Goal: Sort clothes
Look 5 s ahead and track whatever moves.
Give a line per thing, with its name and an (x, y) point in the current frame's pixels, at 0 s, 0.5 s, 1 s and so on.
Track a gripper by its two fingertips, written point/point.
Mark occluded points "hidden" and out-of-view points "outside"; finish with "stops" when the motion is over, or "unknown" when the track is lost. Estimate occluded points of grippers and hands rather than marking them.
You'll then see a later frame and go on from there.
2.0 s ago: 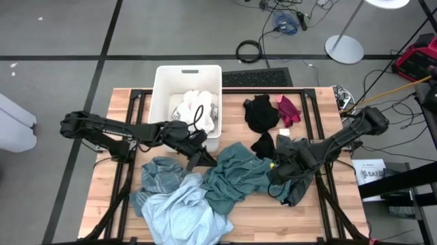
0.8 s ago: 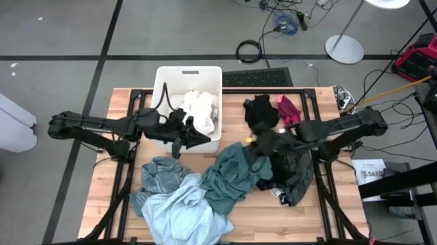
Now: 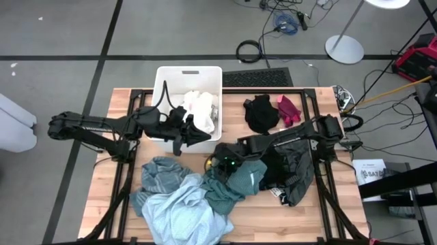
teal green shirt: (231, 181) (232, 180) (232, 180) (230, 183) (227, 186) (232, 185) (239, 182) (246, 146) (230, 116) (212, 97) (192, 117)
robot's left gripper: (211, 137)/(210, 137) (211, 138)/(210, 139) (211, 137)/(211, 137) (210, 133)/(210, 133) (195, 116)/(196, 117) (195, 117)/(195, 117) (195, 118)/(195, 119) (194, 116)/(194, 116) (183, 106)/(183, 107) (171, 103)/(171, 103) (169, 101)/(169, 102)
robot's right gripper: (218, 177)/(218, 177) (221, 171)/(224, 168) (237, 168)/(245, 158) (231, 172)/(237, 159) (227, 181)/(233, 167) (231, 175)/(232, 174) (244, 168)/(245, 166) (246, 142)/(247, 140) (246, 93)/(247, 92) (213, 90)/(214, 89) (191, 113)/(192, 112)

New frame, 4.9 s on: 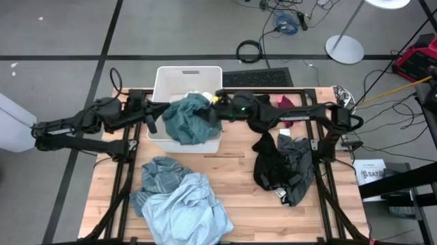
light blue shirt: (186, 214) (186, 214) (186, 214) (186, 214) (186, 214) (186, 214) (186, 214) (186, 214) (186, 214) (188, 209) (191, 199)
robot's left gripper: (171, 104)/(171, 104) (167, 100)/(168, 100) (167, 100)/(168, 100) (167, 100)/(168, 100) (176, 130)/(176, 131) (176, 173)/(176, 174) (182, 179)/(182, 181) (187, 181)/(187, 189) (187, 183)/(189, 191) (193, 177)/(193, 178) (169, 160)/(169, 160)
robot's right gripper: (192, 111)/(193, 110) (193, 100)/(194, 99) (190, 107)/(192, 102) (193, 104)/(198, 97) (211, 105)/(212, 97) (218, 157)/(216, 148) (221, 181)/(223, 171) (225, 192)/(227, 181) (228, 196)/(230, 185) (230, 196)/(231, 184) (219, 181)/(222, 168)

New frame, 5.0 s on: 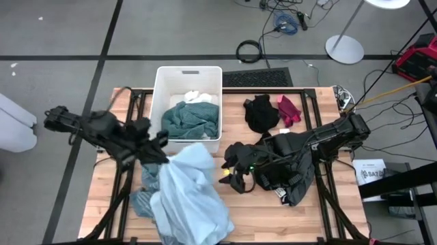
light blue shirt: (191, 199) (196, 189) (199, 187) (201, 185) (203, 186) (204, 186) (206, 183) (216, 171) (236, 154) (236, 172) (234, 183)
robot's left gripper: (169, 160)/(169, 160) (176, 140)/(176, 140) (186, 120)/(186, 120) (195, 125)/(195, 125) (199, 128)/(199, 128) (198, 130)/(198, 130) (198, 133)/(198, 133) (185, 128)/(185, 129) (179, 110)/(179, 110) (193, 151)/(192, 152) (136, 156)/(136, 156)
robot's right gripper: (219, 181)/(222, 168) (214, 184)/(216, 173) (201, 212)/(202, 200) (195, 227)/(198, 214) (196, 222)/(198, 209) (202, 221)/(205, 212) (202, 212)/(202, 212) (238, 171)/(238, 171) (288, 112)/(288, 112) (283, 151)/(283, 151) (299, 161)/(299, 161)

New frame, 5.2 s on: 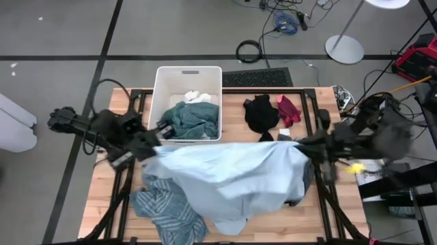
light blue shirt: (231, 178) (233, 189) (233, 195) (232, 197) (236, 200) (236, 199) (236, 199) (241, 192) (247, 182) (250, 174) (243, 175)
robot's left gripper: (157, 153)/(157, 153) (197, 162)/(197, 162) (194, 186)/(194, 186) (197, 190)/(197, 191) (209, 170)/(207, 171) (215, 163)/(214, 165) stops
robot's right gripper: (289, 145)/(289, 145) (272, 163)/(272, 163) (260, 202)/(260, 202) (259, 203)/(260, 201) (255, 192)/(258, 190) (274, 195)/(278, 195) (267, 193)/(276, 192) (256, 191)/(258, 191) (269, 179)/(269, 179) (269, 155)/(269, 155) (238, 160)/(238, 160)

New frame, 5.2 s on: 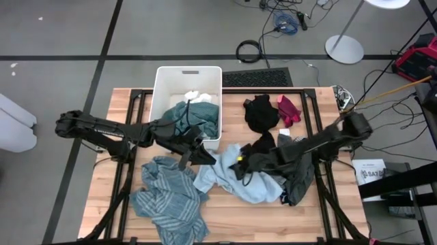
light blue shirt: (240, 176) (238, 178) (238, 179) (238, 179) (238, 179) (237, 180) (234, 184) (234, 186) (232, 174) (230, 163) (225, 145)
robot's left gripper: (216, 161)/(215, 163) (216, 161)/(215, 163) (216, 161)/(215, 163) (216, 161)/(215, 163) (216, 160)/(215, 162) (216, 160)/(215, 162) (216, 160)/(215, 162) (216, 160)/(215, 162) (217, 157)/(215, 159) (207, 149)/(205, 151) (187, 137)/(183, 140)
robot's right gripper: (230, 167)/(230, 167) (223, 180)/(227, 177) (230, 164)/(234, 159) (245, 161)/(250, 155) (243, 159)/(247, 154) (234, 169)/(239, 163) (232, 182)/(237, 171) (230, 181)/(230, 180) (227, 182)/(227, 180) (229, 164)/(230, 162) (222, 138)/(223, 135)

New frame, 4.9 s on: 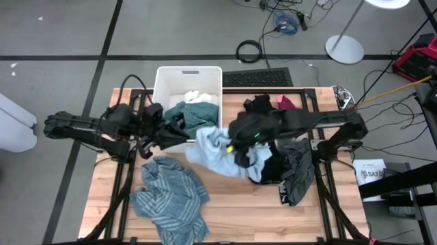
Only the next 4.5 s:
light blue shirt: (229, 154) (208, 108) (199, 99) (194, 98) (189, 98) stops
robot's left gripper: (189, 138)/(185, 141) (183, 134)/(180, 137) (171, 119)/(169, 122) (170, 120)/(169, 123) (170, 116)/(169, 120) (170, 116)/(169, 120) (175, 116)/(174, 120) (180, 111)/(180, 115) stops
robot's right gripper: (224, 146)/(225, 143) (213, 95)/(214, 92) (188, 65)/(189, 64) (190, 87)/(191, 85) (185, 93)/(188, 90) (191, 75)/(199, 69) (226, 83)/(233, 79) (250, 99)/(255, 92) stops

